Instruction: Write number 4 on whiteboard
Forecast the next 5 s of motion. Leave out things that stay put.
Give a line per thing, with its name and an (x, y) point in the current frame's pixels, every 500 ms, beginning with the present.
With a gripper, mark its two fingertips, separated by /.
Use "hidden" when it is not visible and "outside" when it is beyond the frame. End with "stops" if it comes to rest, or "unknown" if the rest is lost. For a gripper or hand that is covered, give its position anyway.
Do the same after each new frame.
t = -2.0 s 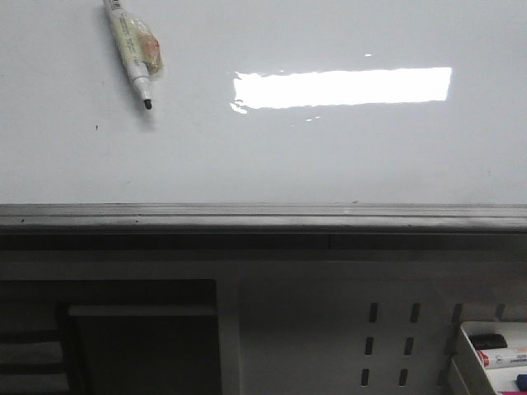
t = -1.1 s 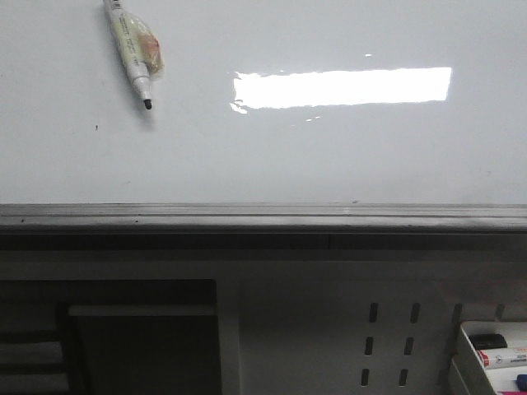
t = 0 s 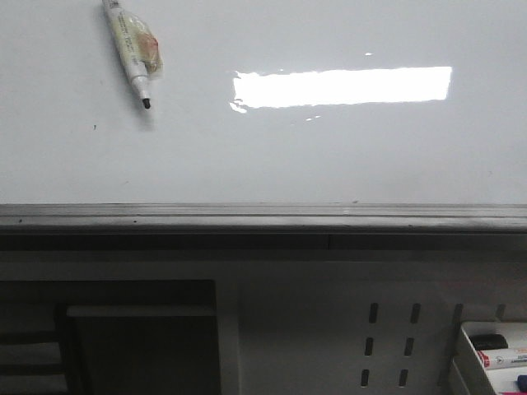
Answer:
white marker with taped red magnet: (133, 46) (133, 46) (133, 46) (133, 46) (133, 46) (137, 50) (204, 34) (260, 61) (265, 76) (265, 85) (255, 86)
left gripper: outside outside outside (118, 32)/(67, 52) (154, 52)/(107, 70) (153, 72)/(124, 79) (208, 66)/(187, 66) (250, 118)/(228, 107) (251, 132)/(230, 120) (252, 138)/(230, 126) (255, 101)/(230, 92)
right gripper: outside outside outside outside outside outside (476, 7)/(482, 31) outside outside (273, 50)/(301, 67) (264, 43)/(292, 62)

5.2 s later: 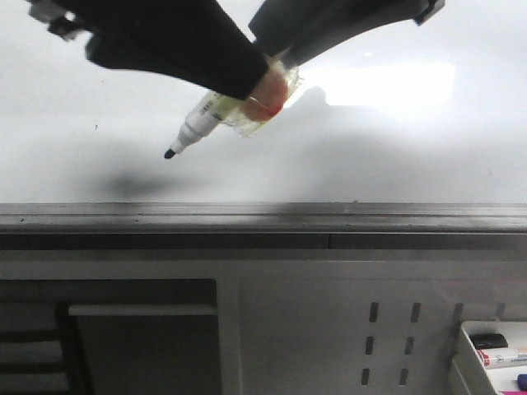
white marker with taped red magnet: (250, 86) (287, 2) (277, 5) (255, 30) (313, 40) (337, 40) (300, 44) (294, 35) (296, 30) (300, 38) (306, 41)
left gripper: (257, 82)/(231, 75) outside outside outside outside outside outside outside outside (292, 49)/(241, 43) (307, 71)/(267, 63)
right gripper: (259, 39)/(287, 59) outside outside (243, 22)/(267, 32) (316, 18)/(340, 27) (341, 17)/(365, 26) (301, 20)/(326, 29) outside outside (338, 0)/(359, 5) (344, 0)/(365, 3)

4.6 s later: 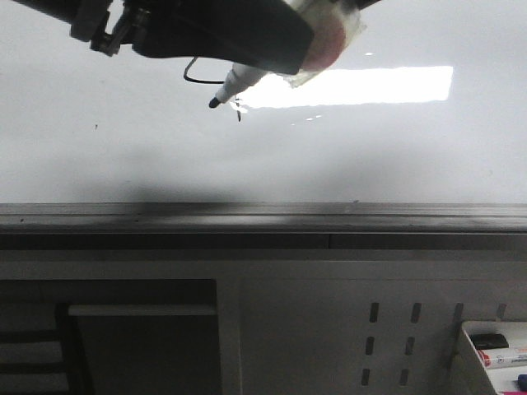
white marker with taped red magnet: (301, 39) (308, 42) (182, 27) (60, 18) (97, 37) (96, 42) stops
left gripper: (305, 56)/(252, 49) (307, 74)/(271, 66) (191, 52)/(160, 48) (77, 34)/(49, 36) (110, 57)/(84, 60) (122, 57)/(71, 60) outside outside outside outside outside

